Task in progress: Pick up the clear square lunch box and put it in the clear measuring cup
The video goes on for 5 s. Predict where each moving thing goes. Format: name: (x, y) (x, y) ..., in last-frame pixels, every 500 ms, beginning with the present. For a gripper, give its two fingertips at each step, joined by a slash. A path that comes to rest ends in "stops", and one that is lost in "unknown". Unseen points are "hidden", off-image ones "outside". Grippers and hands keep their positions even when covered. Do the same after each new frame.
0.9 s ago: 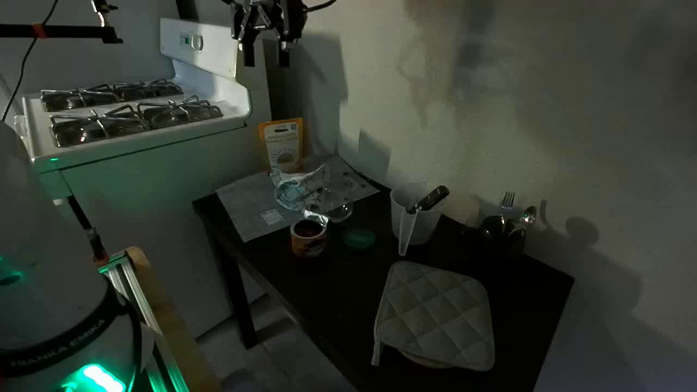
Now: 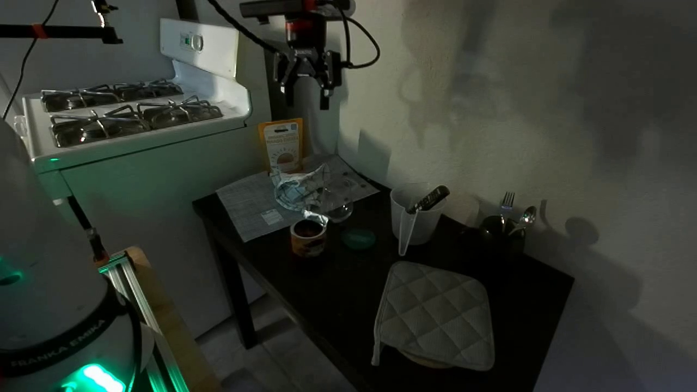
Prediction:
gripper: (326, 110)/(293, 108) (330, 112)/(297, 109) (359, 114)/(330, 113) (352, 153)/(327, 150) (348, 164)/(324, 160) (362, 168)/(338, 164) (348, 174)/(325, 170) (343, 181)/(330, 179) (342, 185)/(330, 182) (340, 183)/(332, 181) (339, 177)/(337, 177)

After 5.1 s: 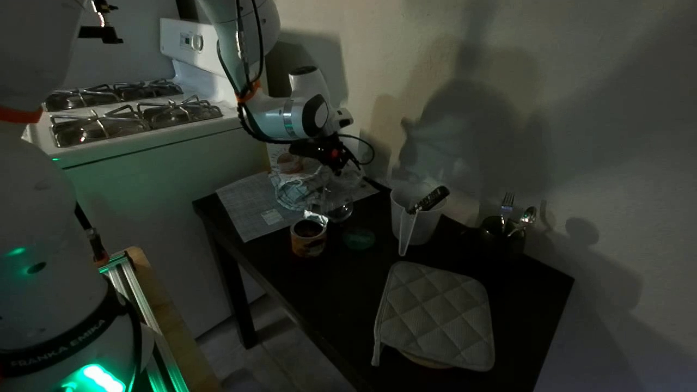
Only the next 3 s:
clear square lunch box: (343, 181) (352, 154) (392, 146) (401, 158) (411, 171) (413, 184) (415, 194)
gripper: (339, 174)/(338, 174) (345, 148)/(343, 148) (385, 140)/(383, 139) (399, 146)/(397, 146) (398, 162)/(396, 161) (401, 173)/(399, 172) (408, 178)/(401, 174)

